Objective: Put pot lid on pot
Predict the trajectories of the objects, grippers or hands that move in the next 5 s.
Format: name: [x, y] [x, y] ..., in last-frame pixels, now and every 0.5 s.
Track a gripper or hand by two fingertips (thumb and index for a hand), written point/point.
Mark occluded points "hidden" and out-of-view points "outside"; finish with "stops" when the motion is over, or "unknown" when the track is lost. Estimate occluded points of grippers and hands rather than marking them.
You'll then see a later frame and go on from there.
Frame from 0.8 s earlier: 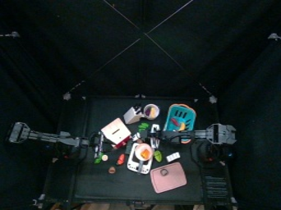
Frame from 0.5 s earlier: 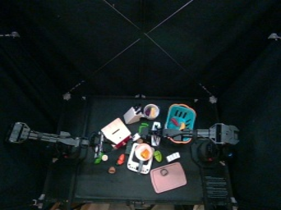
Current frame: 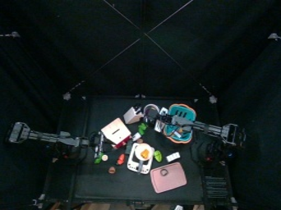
right gripper: [144, 121]/[145, 117] [144, 114]/[148, 107] [142, 115]/[147, 106] [140, 116]/[146, 106] [139, 115]/[144, 106] [140, 114]/[144, 107] stops
hand on the right: outside [178, 207]/[181, 199] [174, 207]/[180, 198] [170, 208]/[178, 197] [171, 208]/[178, 197] [172, 208]/[179, 198] stops

